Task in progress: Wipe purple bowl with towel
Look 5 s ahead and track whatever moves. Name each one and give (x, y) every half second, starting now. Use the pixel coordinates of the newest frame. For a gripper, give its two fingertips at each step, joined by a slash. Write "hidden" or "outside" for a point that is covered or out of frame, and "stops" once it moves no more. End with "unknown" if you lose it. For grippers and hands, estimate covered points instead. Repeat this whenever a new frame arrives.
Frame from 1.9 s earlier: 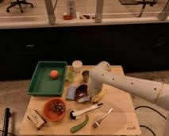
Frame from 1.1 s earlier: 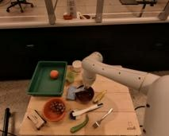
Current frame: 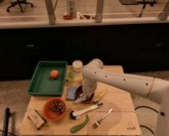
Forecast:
small grey-blue towel: (81, 99) (86, 97) (81, 94) (76, 93) (77, 99) (83, 100) (86, 95) (83, 91) (75, 91) (77, 98) (82, 99)
robot's right gripper: (86, 98)/(85, 97) (91, 96)/(90, 95) (89, 90)/(88, 90) (81, 91)/(80, 90) (81, 96)/(80, 96) (89, 99)/(88, 99) (93, 93)/(92, 93) (88, 89)/(87, 89) (81, 89)/(80, 88) (82, 96)/(81, 96) (88, 97)/(87, 97)

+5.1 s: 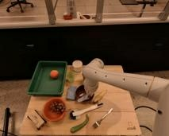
small grey-blue towel: (83, 99) (84, 94) (79, 92) stops
robot's right gripper: (89, 97)/(88, 96) (89, 92)/(88, 91) (84, 91)/(83, 90) stops

